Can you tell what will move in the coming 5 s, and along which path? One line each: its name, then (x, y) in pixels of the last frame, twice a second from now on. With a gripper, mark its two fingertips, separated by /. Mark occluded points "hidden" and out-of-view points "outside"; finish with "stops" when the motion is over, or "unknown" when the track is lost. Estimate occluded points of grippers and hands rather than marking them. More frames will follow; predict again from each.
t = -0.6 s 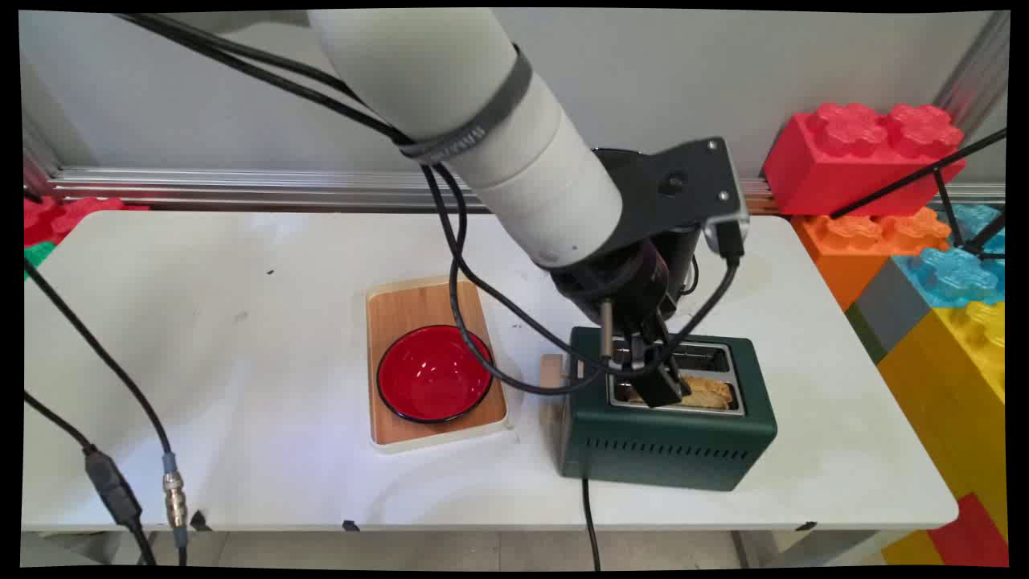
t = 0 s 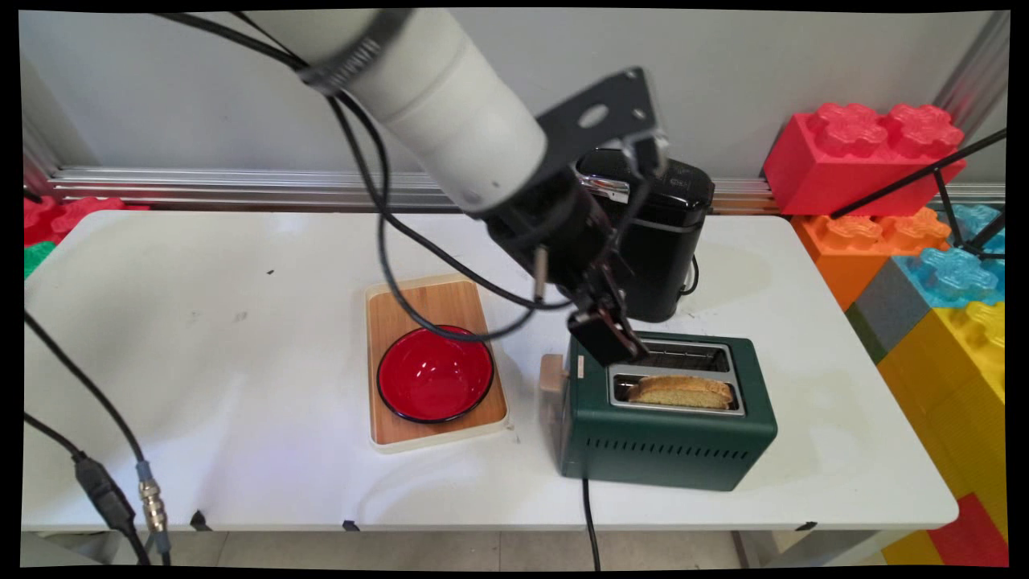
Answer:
black robot gripper: (640, 360)/(640, 331) (559, 344)/(562, 297) (479, 327)/(485, 262) (344, 352)/(369, 287) (232, 372)/(266, 309) (231, 371)/(261, 312) (329, 352)/(347, 296) (400, 337)/(413, 286) (428, 333)/(437, 300) (449, 327)/(454, 317) (479, 338)/(484, 330)

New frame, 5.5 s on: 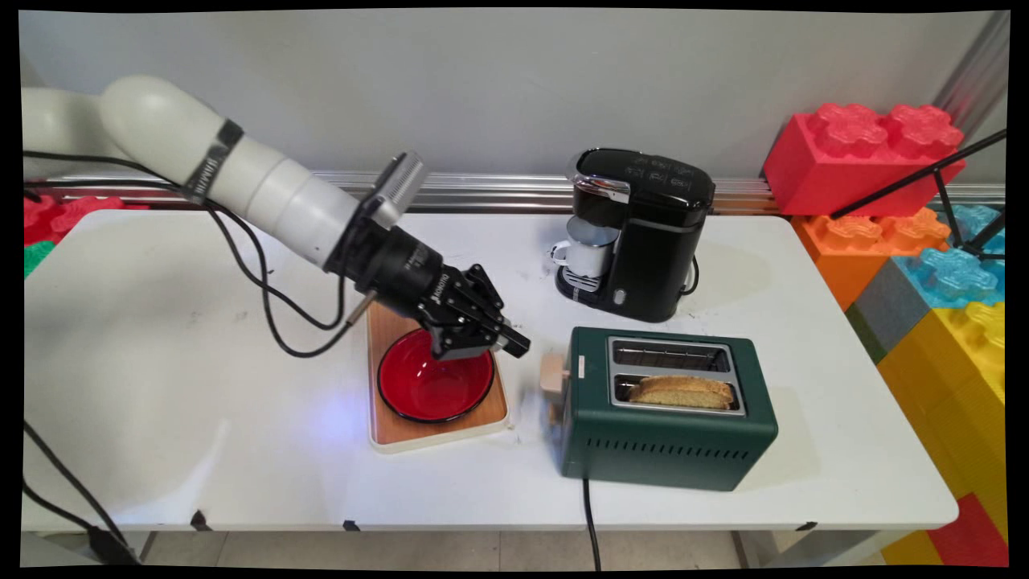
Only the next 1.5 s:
black robot gripper: (521, 352)/(526, 344) (542, 362)/(547, 354) (555, 369)/(560, 361) (550, 380)/(555, 372)

